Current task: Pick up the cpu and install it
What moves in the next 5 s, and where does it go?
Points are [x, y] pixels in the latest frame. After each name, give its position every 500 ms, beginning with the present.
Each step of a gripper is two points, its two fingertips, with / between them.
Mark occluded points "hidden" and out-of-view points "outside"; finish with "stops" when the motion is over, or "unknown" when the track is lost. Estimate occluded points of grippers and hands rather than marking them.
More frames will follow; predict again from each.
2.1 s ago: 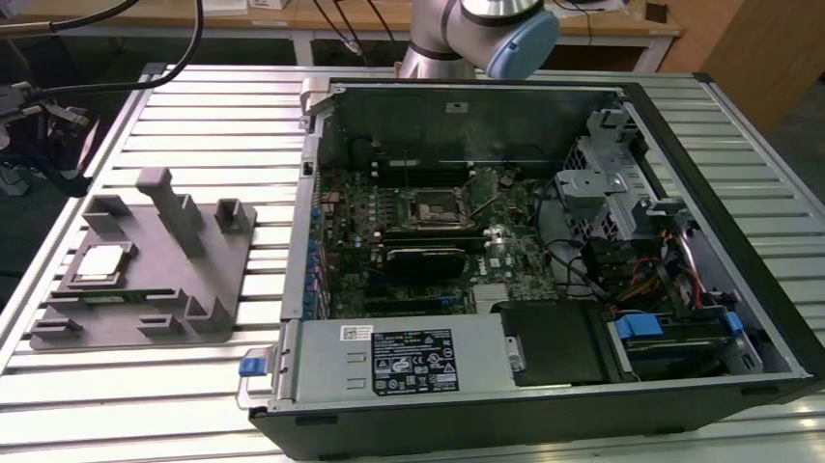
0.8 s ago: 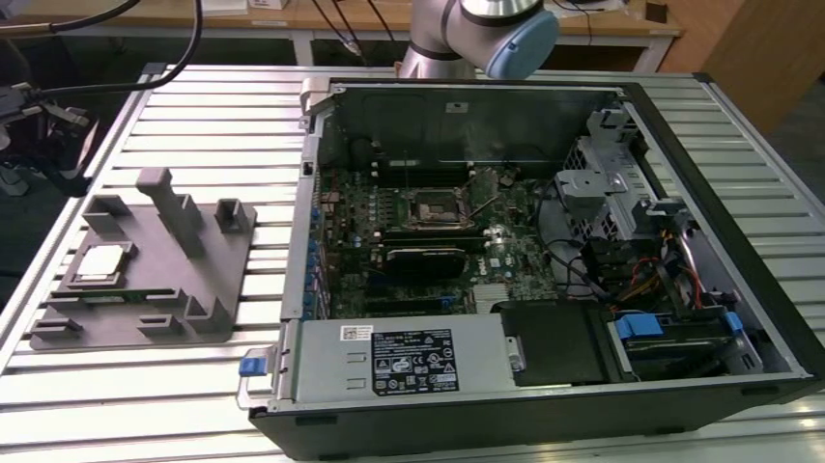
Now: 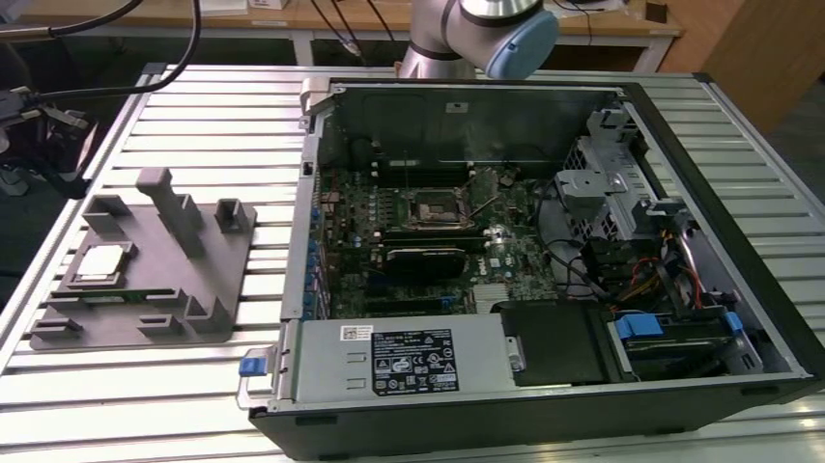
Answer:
gripper: [80, 192]/[79, 192] [80, 195]/[80, 195] [80, 197]/[79, 197] [78, 198]/[77, 198] [76, 199]/[76, 199] [72, 201]/[71, 201] [70, 204]/[69, 204] [68, 207]/[67, 207] [69, 210]/[68, 210] [70, 213]/[69, 213] [71, 216]/[70, 216]

